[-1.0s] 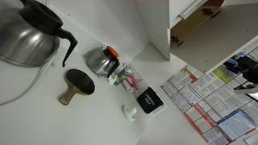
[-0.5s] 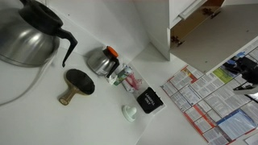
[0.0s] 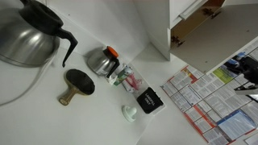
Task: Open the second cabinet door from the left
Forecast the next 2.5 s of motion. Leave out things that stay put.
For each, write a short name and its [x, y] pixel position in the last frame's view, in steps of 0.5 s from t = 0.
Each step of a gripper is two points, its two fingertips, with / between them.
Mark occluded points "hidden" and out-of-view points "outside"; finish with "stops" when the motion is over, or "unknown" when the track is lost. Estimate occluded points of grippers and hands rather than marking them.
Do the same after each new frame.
white cabinet door: [221, 35] [222, 39] [218, 43] [213, 45] [216, 44] [217, 44]
gripper: [222, 60]/[230, 55] outside outside outside outside outside

